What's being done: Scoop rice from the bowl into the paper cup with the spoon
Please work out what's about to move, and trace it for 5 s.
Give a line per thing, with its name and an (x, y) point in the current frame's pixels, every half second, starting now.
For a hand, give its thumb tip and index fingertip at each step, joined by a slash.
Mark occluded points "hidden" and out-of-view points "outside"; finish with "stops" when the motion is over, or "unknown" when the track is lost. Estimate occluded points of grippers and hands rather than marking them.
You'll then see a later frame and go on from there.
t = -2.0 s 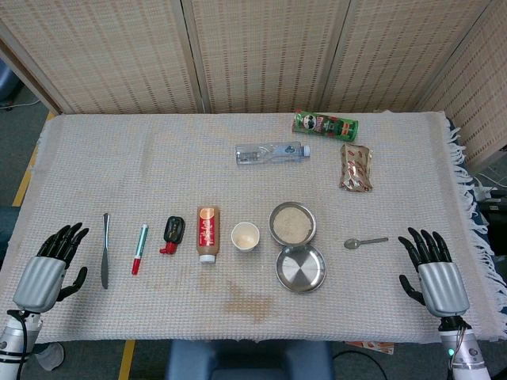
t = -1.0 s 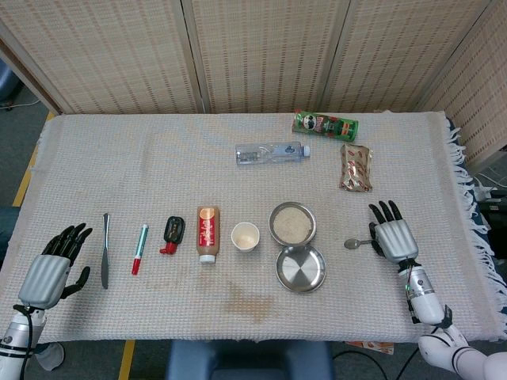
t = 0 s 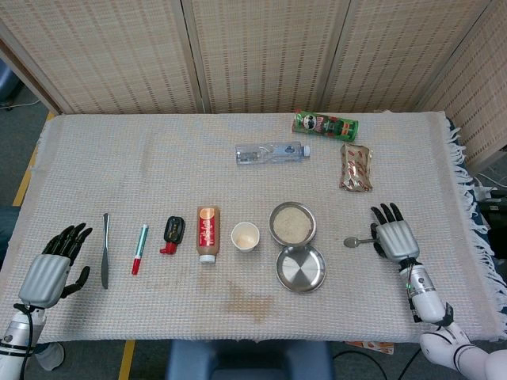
metal spoon: (362, 241) (363, 241) (364, 241) (363, 241) (362, 242) (367, 231) (341, 215) (331, 214) (315, 218) (304, 220) (299, 225)
right robot hand: (375, 244)/(375, 237) (376, 244)/(375, 238) (376, 244)/(375, 238) (375, 244)/(374, 238) (374, 244)/(373, 238) (379, 233)/(379, 226) (355, 213)/(352, 208) (344, 211)/(341, 206) (324, 213)/(320, 209) (314, 214)/(310, 210) (309, 219)/(305, 215)

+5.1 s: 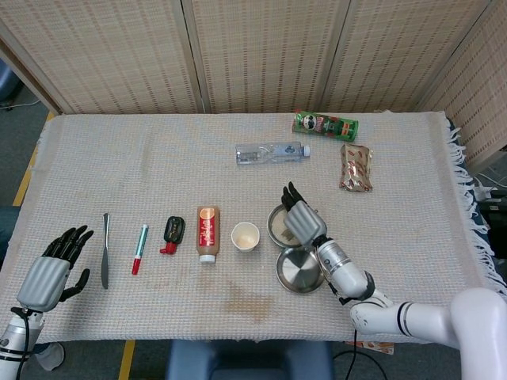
metal spoon: (299, 226) (300, 231) (301, 229) (295, 225) (277, 221) (260, 225) (258, 227) (256, 222) (250, 225) (261, 221) (291, 236)
right robot hand: (308, 220)/(304, 216) (310, 229)/(307, 224) (313, 228)/(309, 223) (308, 222)/(304, 218) (291, 218)/(287, 213) (272, 220)/(268, 215) (268, 221)/(264, 216) (264, 216)/(258, 214) (254, 217)/(248, 216) (269, 214)/(263, 213) (302, 235)/(299, 230)

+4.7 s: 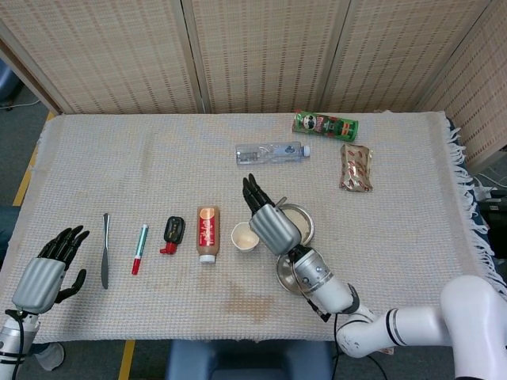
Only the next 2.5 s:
metal spoon: (269, 216) (306, 249) (304, 262) (303, 270) stops
right robot hand: (278, 211)/(273, 208) (318, 251)/(315, 244) (317, 262)/(314, 256) (319, 269)/(313, 256) (354, 272)/(347, 242) (399, 276)/(398, 237)

